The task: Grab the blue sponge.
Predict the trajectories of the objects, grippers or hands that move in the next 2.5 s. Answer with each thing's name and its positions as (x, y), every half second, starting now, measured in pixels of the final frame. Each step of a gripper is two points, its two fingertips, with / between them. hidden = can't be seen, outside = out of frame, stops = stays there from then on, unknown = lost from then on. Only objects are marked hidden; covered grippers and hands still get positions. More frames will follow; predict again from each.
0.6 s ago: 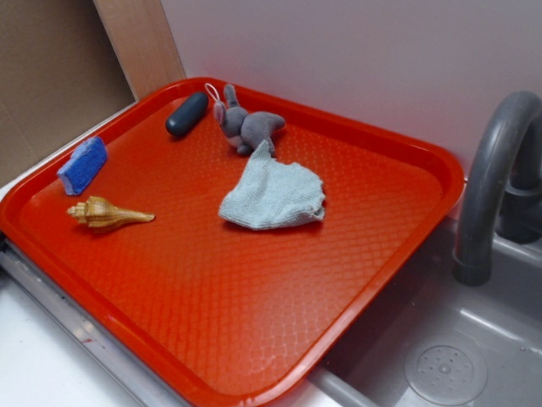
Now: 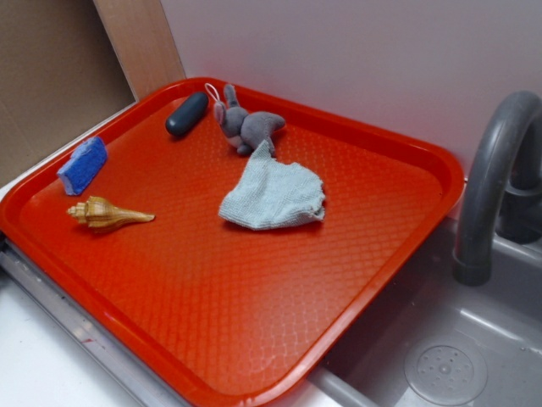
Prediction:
blue sponge: (83, 166) (83, 166) (83, 166) (83, 166) (77, 160) (62, 145)
robot's right gripper: outside outside outside/(18, 69) (42, 152)/(88, 136) (70, 179)/(110, 170) (54, 165)/(80, 163)

